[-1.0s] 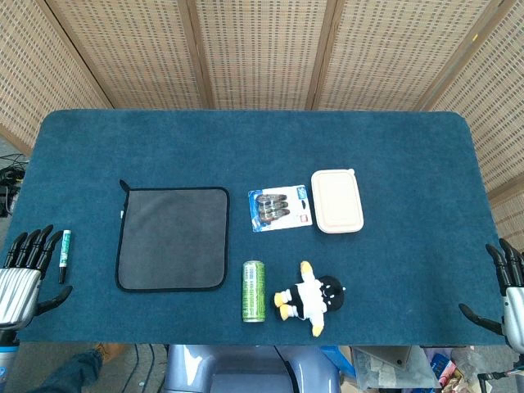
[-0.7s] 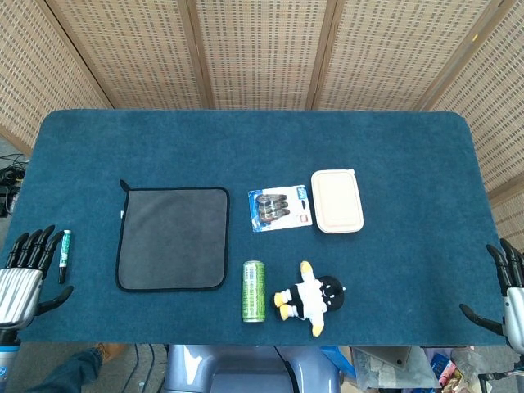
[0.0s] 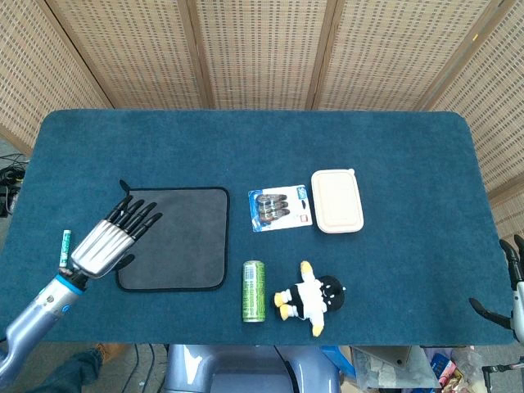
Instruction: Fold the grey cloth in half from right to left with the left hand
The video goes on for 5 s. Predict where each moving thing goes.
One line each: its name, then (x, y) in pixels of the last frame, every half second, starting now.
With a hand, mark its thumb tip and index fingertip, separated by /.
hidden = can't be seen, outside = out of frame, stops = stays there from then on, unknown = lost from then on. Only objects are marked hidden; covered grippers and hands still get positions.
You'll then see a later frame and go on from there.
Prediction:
left robot hand: (133, 256)/(161, 214) (212, 219)/(221, 202) (233, 222)/(245, 206) (240, 227)/(253, 211) (238, 228)/(252, 212) (235, 227)/(250, 211) (234, 227)/(252, 212) (235, 228)/(254, 213) (234, 227)/(253, 212) (227, 225)/(246, 209) (206, 227)/(223, 208)
right robot hand: (471, 300)/(501, 241) (477, 296)/(507, 239) stops

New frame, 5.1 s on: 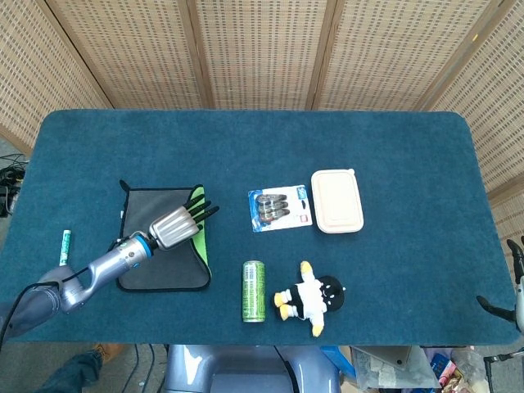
grey cloth with green underside: (164, 239) (158, 239) (152, 239) (149, 238) stops
left robot hand: (202, 227)/(219, 208) (179, 227)/(196, 207) (159, 228)/(174, 209) (146, 228)/(161, 208) (138, 225)/(154, 205) (137, 226)/(152, 206) (142, 222)/(151, 206) (120, 224)/(139, 201) (109, 233)/(119, 188) (124, 243)/(132, 199) (126, 242)/(135, 199)
right robot hand: (478, 297)/(508, 241) (477, 297)/(506, 240) (476, 297)/(504, 240) (476, 297)/(504, 241) (475, 297)/(504, 241) (474, 297)/(503, 241) (473, 297)/(502, 241) stops

